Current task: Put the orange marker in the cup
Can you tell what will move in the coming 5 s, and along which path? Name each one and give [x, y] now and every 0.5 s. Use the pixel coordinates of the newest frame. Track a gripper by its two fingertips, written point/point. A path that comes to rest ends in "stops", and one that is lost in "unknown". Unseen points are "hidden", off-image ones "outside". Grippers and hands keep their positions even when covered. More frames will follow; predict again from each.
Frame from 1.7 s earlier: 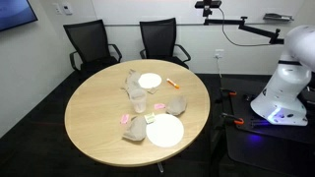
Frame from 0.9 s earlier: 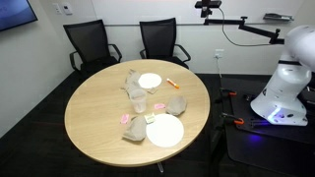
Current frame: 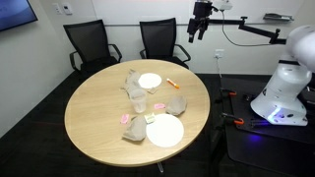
orange marker: [173, 83] [173, 83] [173, 83] [173, 83] [173, 83] [173, 83] [173, 83] [173, 83] [173, 83] [172, 80] [172, 74]
gripper: [199, 40]/[190, 42] [195, 50]/[186, 53] [188, 57]/[179, 60] [184, 61]/[175, 65] [181, 66]/[173, 71] [180, 72]/[171, 77] [178, 76]/[170, 82] [176, 78]/[168, 84] [174, 81]/[169, 84] [172, 82]/[170, 83] [170, 79]/[168, 80]

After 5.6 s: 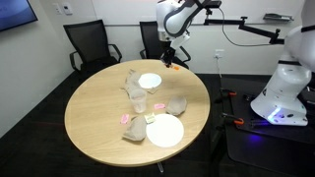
orange marker: [171, 66] [167, 59] [162, 57] [161, 57] [155, 59] [146, 65] [140, 66] [137, 66] [135, 67] [134, 70] [132, 71]
gripper: [169, 65]/[168, 67] [166, 58]/[164, 59] [160, 56]/[159, 57] [159, 56]/[158, 58] [154, 58]/[153, 60] [143, 65]/[143, 67] [136, 67]/[137, 68] [134, 67]/[136, 68] [133, 67]/[135, 68] [131, 71]/[134, 72] [131, 73]/[133, 74]

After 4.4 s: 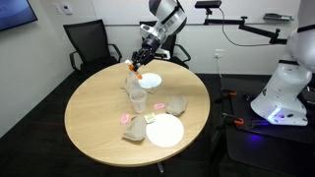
orange marker: [134, 69] [132, 71] [131, 72] [131, 75] [134, 81] [136, 86] [138, 90] [138, 96] [138, 103] stops
gripper: [132, 70]/[134, 71] [131, 73]/[133, 74] [128, 71]/[131, 72] [128, 75]/[131, 76] [132, 81]/[134, 82] [134, 86]/[137, 87] [136, 90]/[139, 91] [136, 92]/[139, 93] [135, 91]/[140, 94] [132, 88]/[143, 94] [125, 75]/[138, 83]

